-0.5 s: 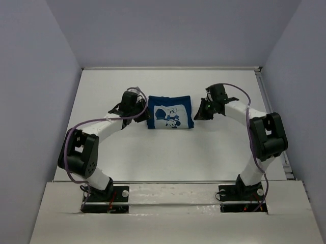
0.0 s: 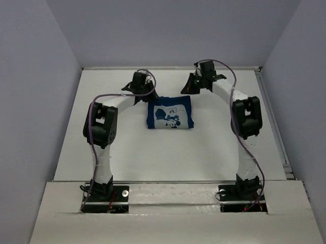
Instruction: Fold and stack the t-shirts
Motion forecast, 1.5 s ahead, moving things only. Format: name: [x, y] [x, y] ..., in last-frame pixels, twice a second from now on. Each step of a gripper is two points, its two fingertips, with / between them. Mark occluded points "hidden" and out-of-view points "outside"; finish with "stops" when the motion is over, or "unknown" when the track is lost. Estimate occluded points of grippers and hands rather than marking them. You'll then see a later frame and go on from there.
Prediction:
robot's left gripper: [155, 98]/[159, 97] [148, 98]/[151, 97] [136, 81]/[142, 78] [96, 79]/[113, 76]
robot's right gripper: [181, 93]/[181, 93] [185, 101]/[185, 101] [181, 86]/[190, 91] [244, 86]/[257, 86]

